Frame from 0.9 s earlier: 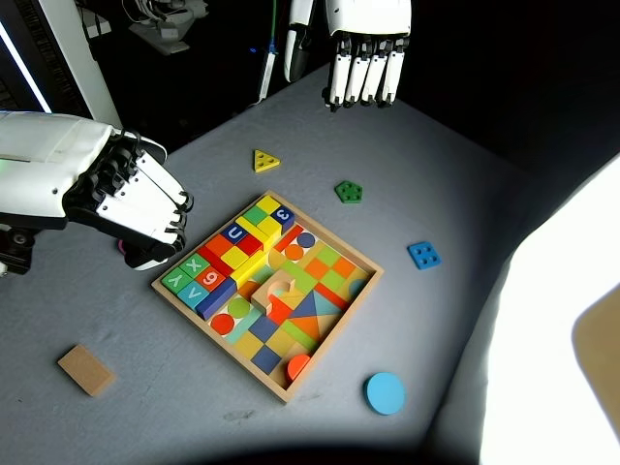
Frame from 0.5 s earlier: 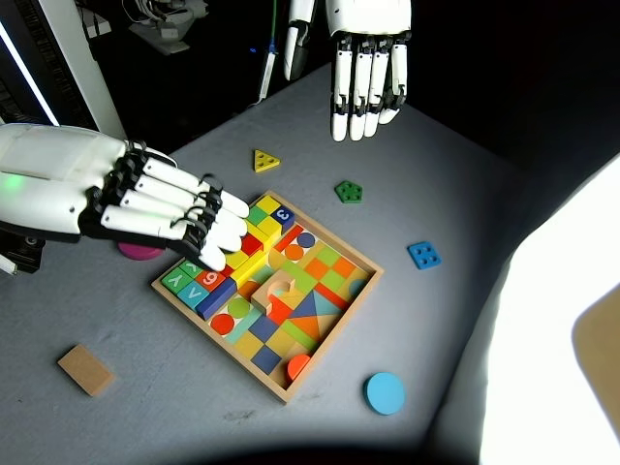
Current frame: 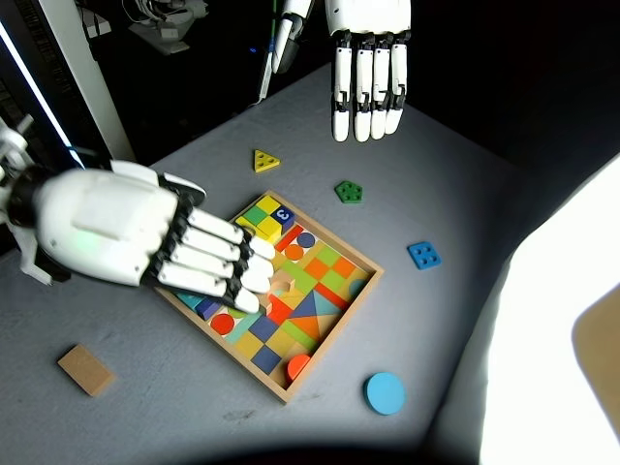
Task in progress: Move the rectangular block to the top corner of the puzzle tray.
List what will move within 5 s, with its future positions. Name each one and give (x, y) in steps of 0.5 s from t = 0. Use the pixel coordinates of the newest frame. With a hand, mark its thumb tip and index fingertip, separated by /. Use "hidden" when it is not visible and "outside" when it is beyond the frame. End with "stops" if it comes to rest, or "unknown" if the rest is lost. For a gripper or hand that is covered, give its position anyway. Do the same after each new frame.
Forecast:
wooden arch block: (273, 292) (273, 292) (273, 292) hidden hidden hidden hidden hidden (278, 345) (281, 349) (286, 353)
left robot hand: (202, 197)/(272, 252) (226, 207)/(280, 280) (241, 220)/(291, 293) (253, 221)/(302, 293) (255, 221)/(303, 291) (254, 221)/(302, 290) (254, 229)/(300, 301) (253, 247)/(298, 325) (255, 265)/(299, 346) (261, 275)/(303, 359) (267, 282)/(312, 367)

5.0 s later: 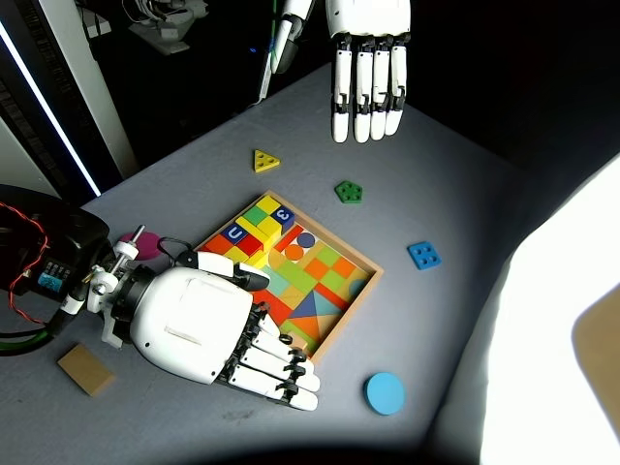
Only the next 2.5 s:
left robot hand: (267, 282)/(312, 367) (273, 287)/(318, 374) (278, 292)/(322, 381) (279, 295)/(322, 386) (281, 291)/(328, 388) (263, 266)/(318, 373)

